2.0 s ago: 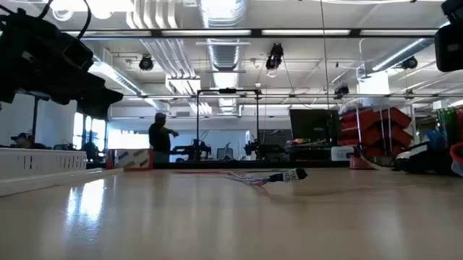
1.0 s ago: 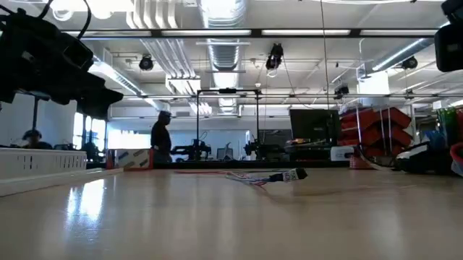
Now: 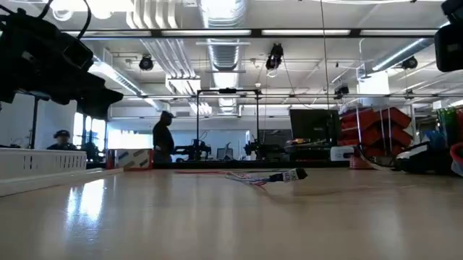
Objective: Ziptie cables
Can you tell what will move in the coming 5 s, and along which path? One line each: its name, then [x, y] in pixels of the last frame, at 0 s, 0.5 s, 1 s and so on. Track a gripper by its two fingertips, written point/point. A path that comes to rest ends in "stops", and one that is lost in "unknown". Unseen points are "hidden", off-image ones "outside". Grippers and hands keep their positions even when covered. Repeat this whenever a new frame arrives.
left gripper: [106, 81]/[124, 95] [106, 81]/[124, 95] [106, 81]/[124, 95] [106, 68]/[124, 81] [108, 35]/[125, 46] [120, 26]/[133, 42] [139, 42]/[146, 61] [152, 51]/[158, 72] [150, 45]/[163, 72] [195, 62]/[207, 89] [269, 124]/[263, 129]
right gripper: outside outside outside outside outside outside outside [339, 53]/[341, 79] [334, 52]/[334, 76] [324, 50]/[327, 62] [323, 51]/[323, 58]

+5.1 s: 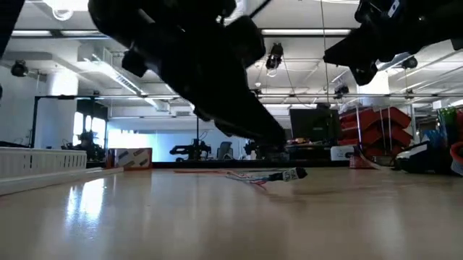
bundle of coloured wires with connector: [255, 176] [255, 176] [254, 145] [249, 80] [241, 80] [235, 146] [226, 174] [216, 176] stops
left gripper: [284, 140]/[272, 139] [297, 188]/[285, 178] [297, 113]/[293, 111] [291, 2]/[287, 6] outside [250, 151]/[245, 150] [236, 150]/[228, 150] [217, 136]/[205, 141] [228, 99]/[220, 111] [267, 64]/[262, 80] [288, 55]/[283, 72]
right gripper: [325, 52]/[323, 60] [330, 48]/[323, 62] [329, 35]/[324, 46] [323, 26]/[320, 32] [318, 35]/[316, 40] outside outside outside outside outside outside

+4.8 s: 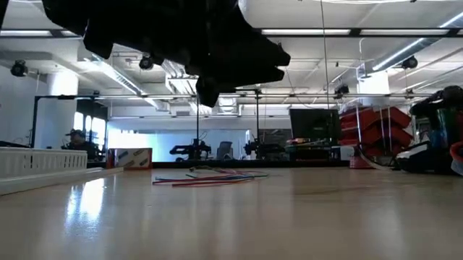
left gripper: [290, 58]/[284, 74] [284, 50]/[280, 69] [283, 49]/[279, 67] stops

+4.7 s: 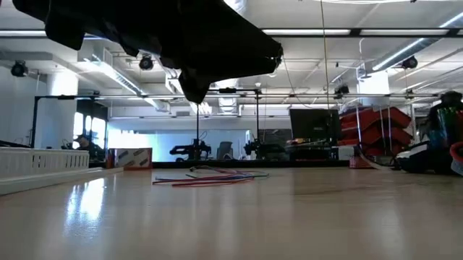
black zip tie: hidden hidden hidden hidden hidden hidden hidden [369, 76] [333, 85] [326, 100] [322, 108]
left gripper: [281, 47]/[278, 64] [281, 48]/[277, 65] [281, 48]/[277, 66] [280, 49]/[276, 67] [279, 50]/[275, 68] [277, 51]/[273, 68] [276, 53]/[271, 67] [297, 40]/[291, 53] [292, 6]/[285, 19] [276, 12]/[273, 19] [270, 18]/[269, 23]

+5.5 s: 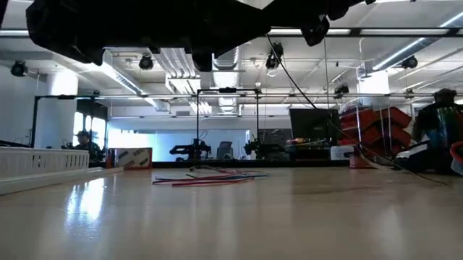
black zip tie: [320, 111] [310, 100] [300, 94] [307, 87] [327, 89] [331, 93] [334, 97] [318, 98] [295, 96] stops
left gripper: [271, 24]/[269, 30] [273, 24]/[271, 30] [272, 24]/[271, 30] [273, 20]/[272, 26] [272, 18]/[272, 25] [270, 23]/[270, 30] [268, 29]/[268, 35] [266, 27]/[262, 38] [264, 21]/[254, 40] [261, 24]/[250, 40] [260, 27]/[252, 38]
right gripper: [260, 12]/[261, 19] [255, 9]/[258, 16] [265, 4]/[263, 12] [284, 26]/[278, 39] [273, 47]/[266, 64] [271, 48]/[267, 60] [269, 49]/[267, 57] [271, 35]/[262, 61] [274, 17]/[256, 66] [265, 14]/[257, 60] [264, 8]/[253, 58]

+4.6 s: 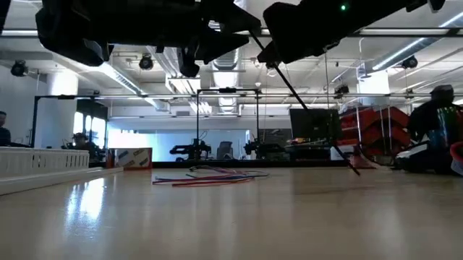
black zip tie: [295, 95] [293, 96] [291, 98] [307, 103] [321, 105] [323, 107] [321, 108] [318, 107] [315, 105] stops
left gripper: [260, 25]/[249, 40] [260, 27]/[253, 37] [260, 30]/[257, 35] [277, 11]/[276, 18] [281, 5]/[280, 12] [282, 8]/[281, 16] [282, 9]/[280, 18] [280, 11]/[279, 20] [277, 8]/[275, 17] [277, 5]/[274, 14] [276, 5]/[274, 14]
right gripper: [263, 13]/[257, 58] [264, 6]/[252, 58] [265, 0]/[248, 58] [273, 30]/[272, 39] [271, 37]/[269, 45] [272, 32]/[271, 40] [270, 33]/[269, 40] [269, 33]/[269, 40] [270, 30]/[269, 37] stops

